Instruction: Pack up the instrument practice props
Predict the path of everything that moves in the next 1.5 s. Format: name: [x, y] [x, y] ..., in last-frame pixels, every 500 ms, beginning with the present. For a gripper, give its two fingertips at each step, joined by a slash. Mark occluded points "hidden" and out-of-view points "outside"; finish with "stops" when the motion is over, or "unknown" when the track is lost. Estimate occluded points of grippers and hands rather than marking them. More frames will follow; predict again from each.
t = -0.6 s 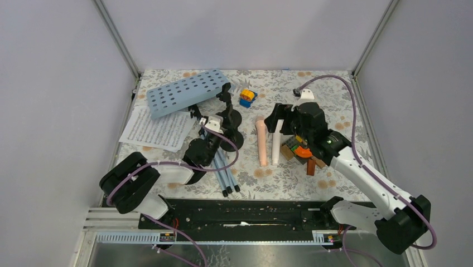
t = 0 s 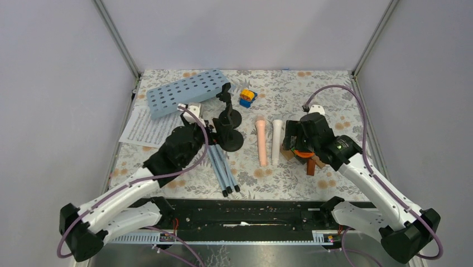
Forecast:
robot's left gripper: [208, 121]/[229, 125] [186, 140]/[208, 143] [179, 141]/[202, 145] [176, 142]/[199, 146]
robot's right gripper: [285, 142]/[307, 143] [304, 143]/[327, 143] [304, 147]/[327, 144] [312, 148]/[335, 146]

